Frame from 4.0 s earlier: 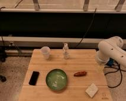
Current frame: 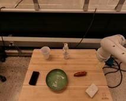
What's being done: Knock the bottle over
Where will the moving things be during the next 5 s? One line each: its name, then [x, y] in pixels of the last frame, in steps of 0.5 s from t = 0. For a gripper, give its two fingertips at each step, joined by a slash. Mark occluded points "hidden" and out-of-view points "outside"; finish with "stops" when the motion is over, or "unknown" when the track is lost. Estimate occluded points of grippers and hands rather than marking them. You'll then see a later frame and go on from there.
robot's right gripper: [98, 70]/[94, 57] [98, 70]/[94, 56] [98, 69]/[94, 56] [95, 68]/[91, 55] [87, 66]/[83, 54] [82, 61]/[80, 57] [79, 57]/[78, 54] [75, 54]/[74, 51] [72, 52]/[71, 49] [69, 50]/[68, 47] [66, 50]/[65, 47]

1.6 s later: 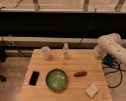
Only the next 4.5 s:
small clear plastic bottle: [66, 51] [66, 51] [66, 51] [66, 51] [66, 51] [66, 51] [65, 51] [63, 51] [61, 51] [59, 51]
robot's right gripper: [93, 67]/[89, 54] [86, 65]/[82, 55] [81, 60]/[80, 56] [79, 57]/[78, 54] [75, 54]/[74, 51] [72, 51]/[71, 48] [69, 50]/[68, 47] [66, 50]/[65, 47] [63, 53]/[62, 49] [63, 56]/[62, 53]

